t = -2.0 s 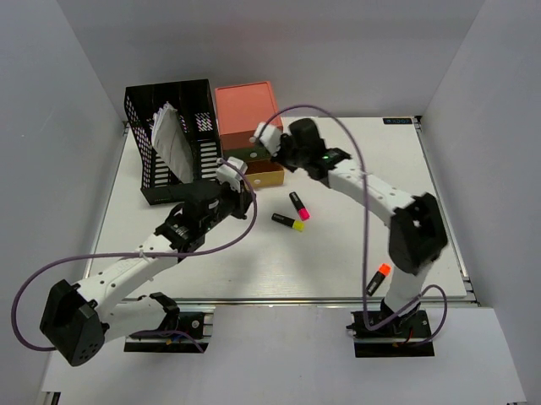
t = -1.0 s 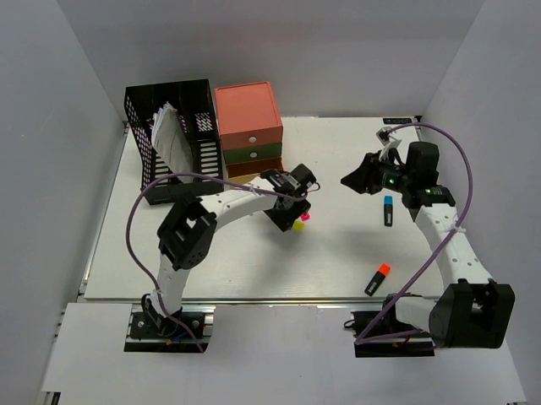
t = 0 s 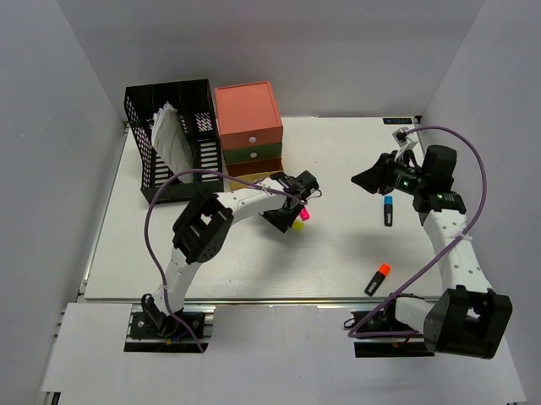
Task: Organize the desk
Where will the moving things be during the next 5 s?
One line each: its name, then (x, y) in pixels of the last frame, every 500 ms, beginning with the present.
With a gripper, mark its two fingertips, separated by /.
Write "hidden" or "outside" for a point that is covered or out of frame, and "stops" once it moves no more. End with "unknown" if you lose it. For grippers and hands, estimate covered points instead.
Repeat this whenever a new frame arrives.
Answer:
yellow highlighter: (287, 222) (287, 222) (268, 215) (263, 179) (261, 168) hidden hidden hidden hidden hidden hidden
robot's left gripper: (283, 228)/(291, 216) (284, 226)/(288, 221) (263, 220)/(268, 214) (260, 178)/(263, 171) (260, 171)/(261, 164) (255, 172)/(255, 158) (254, 171)/(255, 165) (247, 169)/(264, 164) (240, 172)/(262, 180) (229, 164)/(252, 173) (228, 164)/(251, 174)
robot's right gripper: (352, 177)/(358, 176) (356, 177)/(361, 175) (357, 177)/(361, 176) (357, 179)/(361, 178) (357, 179)/(362, 178) (359, 179)/(363, 177) (360, 180)/(364, 178) (369, 194)/(384, 189) (383, 209)/(401, 206) (384, 210)/(397, 208) (385, 208)/(392, 206)

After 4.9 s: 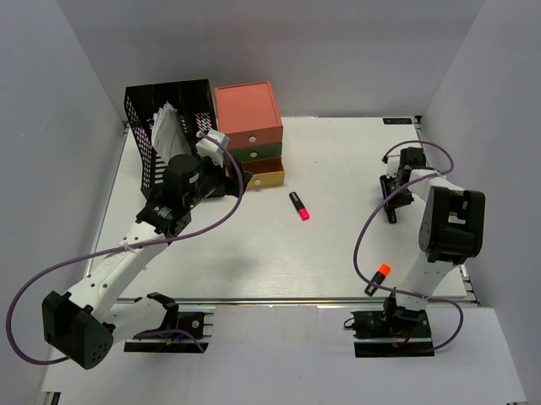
blue highlighter: (390, 209) (344, 198) hidden hidden hidden hidden hidden hidden hidden hidden hidden
robot's left gripper: (227, 164)/(251, 173) (225, 163)/(249, 172) (195, 162)/(223, 166) (191, 161)/(219, 164) (191, 161)/(219, 164) (192, 160)/(220, 163) stops
robot's right gripper: (386, 208)/(393, 207) (341, 200)/(345, 195) (280, 171)/(281, 163) (258, 168)/(258, 161) (260, 170)/(258, 156) (268, 157)/(269, 152) (336, 223)/(335, 220) (370, 262)/(365, 254) (384, 286)/(371, 273) (379, 282)/(370, 273) (361, 259)/(357, 252)

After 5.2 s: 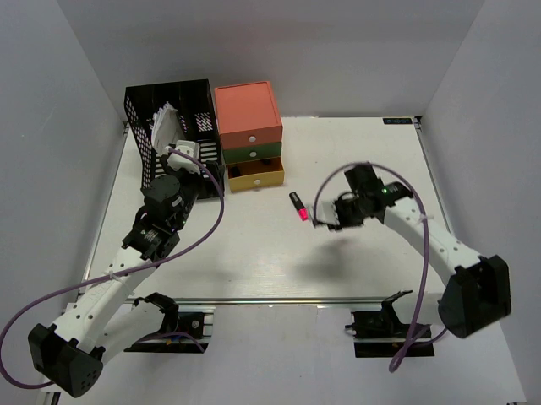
robot's left gripper: (194, 161)/(222, 165) (189, 162)/(218, 166) (191, 162)/(220, 166) (193, 162)/(221, 167) (216, 168)/(232, 174) (243, 180)/(243, 180) (297, 194)/(307, 192) (306, 205)/(322, 200) (295, 207)/(311, 201) (291, 211)/(306, 205) (291, 211)/(303, 207)
robot's right gripper: (339, 224)/(337, 216) (273, 179)/(274, 171) (260, 161)/(261, 153) (258, 162)/(260, 153) (259, 165)/(261, 153) (281, 158)/(281, 158) (339, 185)/(350, 182) (351, 188)/(365, 185) (353, 187)/(367, 184) stops

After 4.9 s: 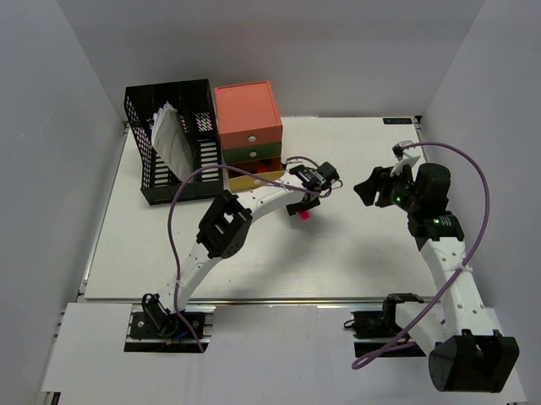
pink highlighter: (299, 206) (292, 211) (290, 205) (273, 176) (261, 161) (255, 167) stops
robot's left gripper: (292, 211)/(305, 206) (288, 215)/(295, 213) (287, 210)/(295, 207) (266, 167)/(268, 159) (261, 163)/(262, 155) (256, 169)/(257, 161) (255, 166)/(256, 158) (256, 170)/(257, 158) (257, 170)/(257, 170) (247, 181)/(257, 173) (210, 191)/(232, 200)
robot's right gripper: (355, 186)/(370, 183) (356, 187)/(371, 184) (360, 186)/(374, 184) (361, 186)/(376, 184) (362, 186)/(377, 184) (362, 186)/(377, 183) (363, 185)/(378, 183) (365, 185)/(380, 183) (359, 190)/(373, 185) (333, 225)/(333, 225) (295, 214)/(295, 214)

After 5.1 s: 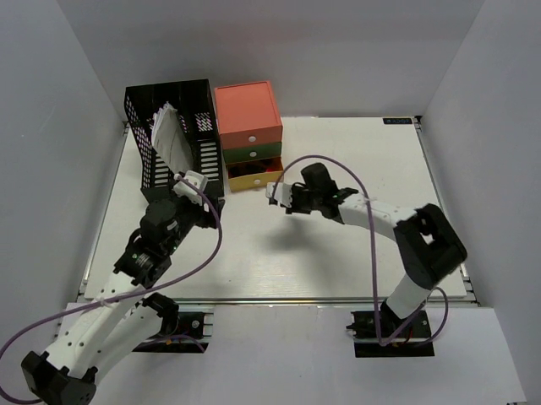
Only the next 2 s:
robot's left gripper: (200, 190)/(223, 199) (180, 188)/(207, 195) stops
robot's right gripper: (289, 202)/(289, 202) (273, 175)/(273, 175) (268, 172)/(268, 172) (268, 174)/(268, 174) (296, 187)/(300, 182)

